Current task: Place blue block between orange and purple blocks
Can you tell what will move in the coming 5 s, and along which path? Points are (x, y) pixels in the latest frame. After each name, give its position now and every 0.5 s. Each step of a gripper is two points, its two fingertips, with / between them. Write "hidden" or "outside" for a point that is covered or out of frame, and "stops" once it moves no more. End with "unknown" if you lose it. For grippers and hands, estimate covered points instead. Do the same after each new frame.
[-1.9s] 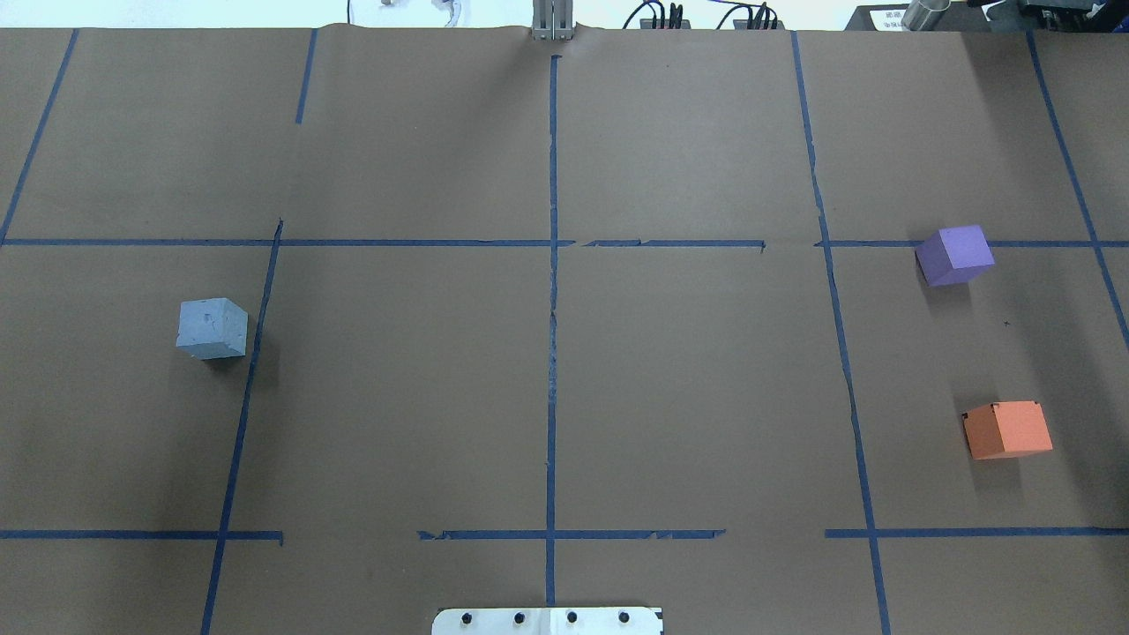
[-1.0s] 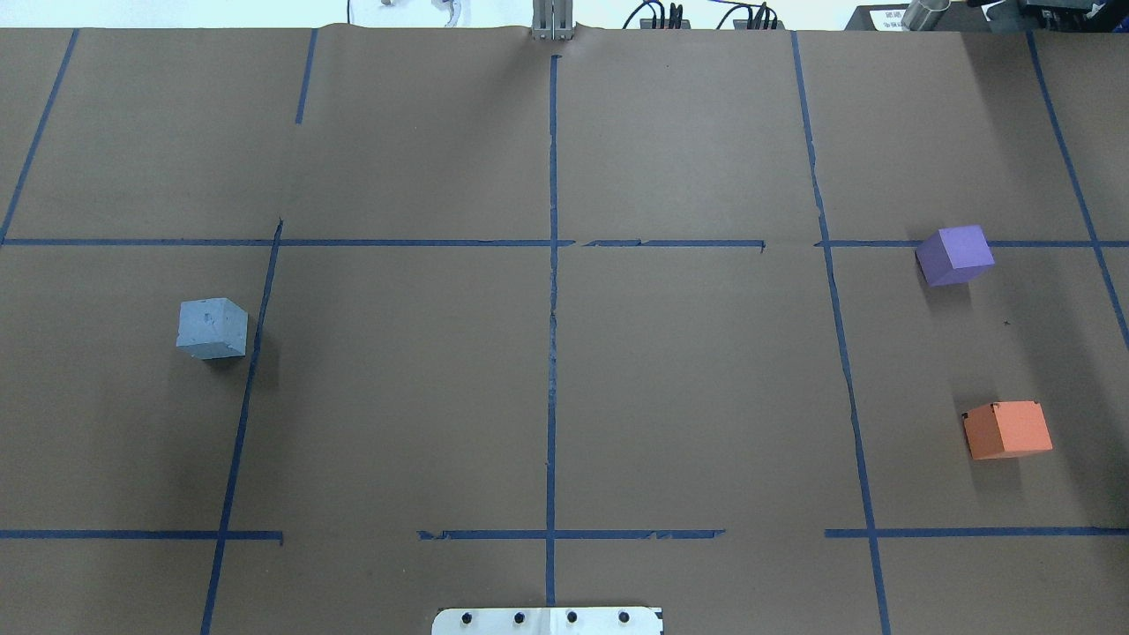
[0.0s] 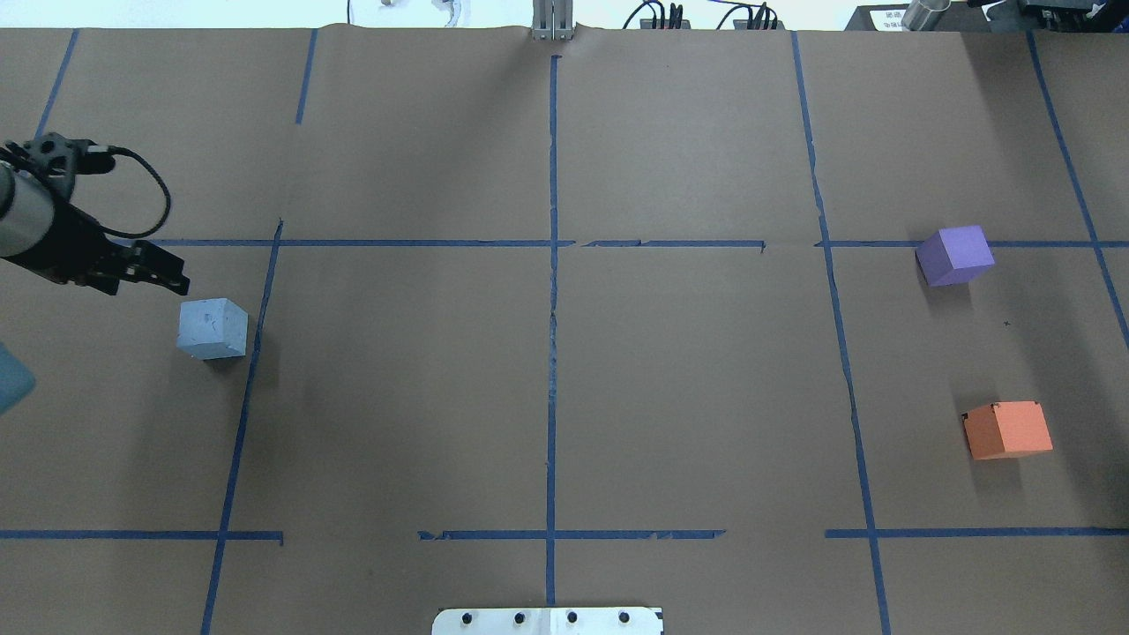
light blue block: (212, 328) (216, 329) (220, 329) (289, 323) (412, 311) (501, 315) (534, 321) stops
robot's left gripper: (118, 288)/(184, 289) (180, 317)/(246, 318) (190, 330)/(253, 332) (251, 307)/(286, 309) (382, 286)/(416, 286) (506, 317)/(540, 316) (507, 318)/(561, 315) (424, 246)/(493, 247) (167, 146)/(238, 159) outside outside
robot's right gripper: outside outside outside outside outside outside outside outside outside (951, 183)/(1018, 173) (707, 256)/(779, 249)

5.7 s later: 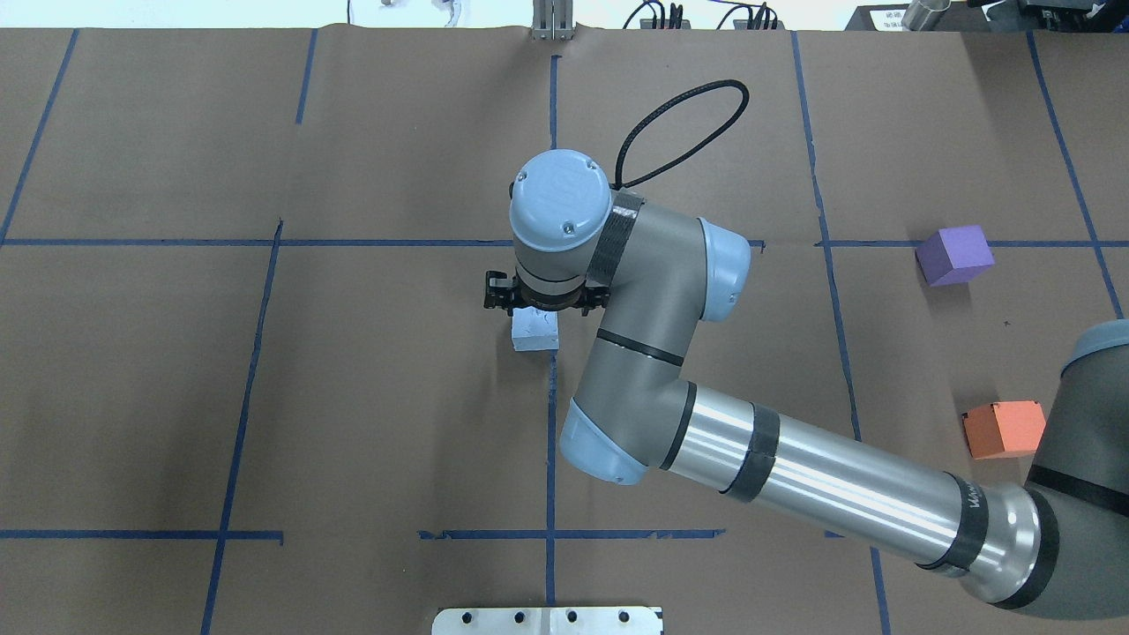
light blue block: (534, 321) (534, 321) (543, 314) (611, 298) (807, 298) (899, 313) (962, 327) stops
robot's right gripper: (513, 311)/(581, 310) (500, 325)/(564, 323) (510, 328)/(557, 325) (576, 296)/(612, 297) (774, 298)/(812, 297) (898, 324)/(936, 322) (933, 332)/(970, 330) (938, 336)/(974, 334) (956, 306)/(1017, 306) (1078, 258)/outside outside

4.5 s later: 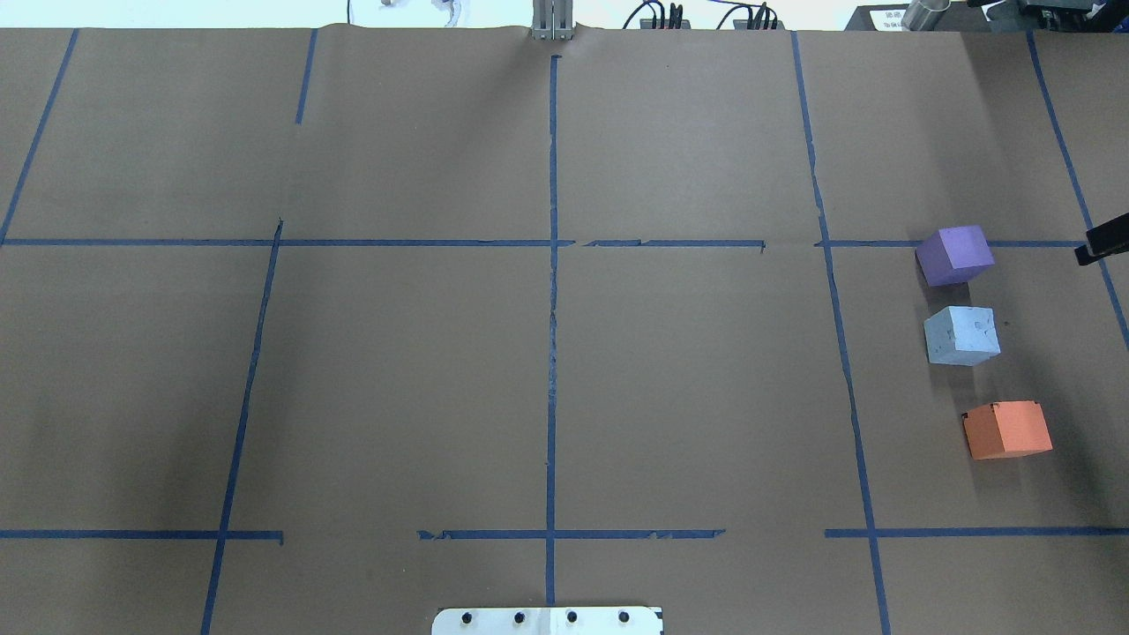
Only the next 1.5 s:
robot's right gripper: (1083, 257)/outside outside outside outside

